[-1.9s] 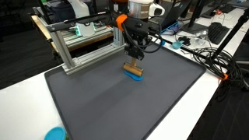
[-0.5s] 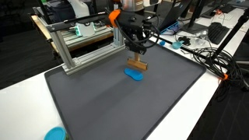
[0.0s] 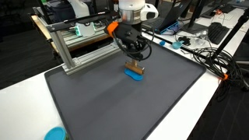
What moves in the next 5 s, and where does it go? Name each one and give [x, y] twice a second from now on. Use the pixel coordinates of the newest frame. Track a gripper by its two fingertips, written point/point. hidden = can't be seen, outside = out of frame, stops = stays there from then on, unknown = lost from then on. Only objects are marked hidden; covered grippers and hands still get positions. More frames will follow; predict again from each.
wooden roller with handle: [135, 66] [134, 66] [132, 68] [131, 69] [127, 72] [131, 65] [140, 44] [139, 39] [140, 40] [136, 41] [122, 41]
gripper: [137, 56]/[130, 53] [136, 56]/[129, 53] [133, 58]/[127, 54] [133, 58]/[127, 54] [132, 59]/[125, 55] [132, 56]/[126, 52] [141, 23]/[133, 21] [138, 17]/[130, 15] [139, 25]/[135, 21] [139, 24]/[138, 19] [119, 20]/[124, 17]

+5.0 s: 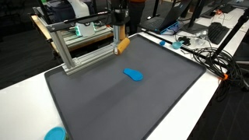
wooden roller with handle: [122, 41] [120, 40] [115, 37] [112, 33] [111, 31] [112, 29] [114, 26] [112, 26] [109, 28] [107, 28] [106, 28]
gripper: [119, 20]/[124, 17] [115, 18]/[121, 16] [110, 17]/[117, 15] [104, 6]/[111, 4] [105, 9]/[112, 7] [106, 9]/[113, 8] [111, 4]/[118, 3] [108, 6]/[114, 5] [103, 9]/[110, 8] [102, 9]/[109, 8] [101, 8]/[109, 7]

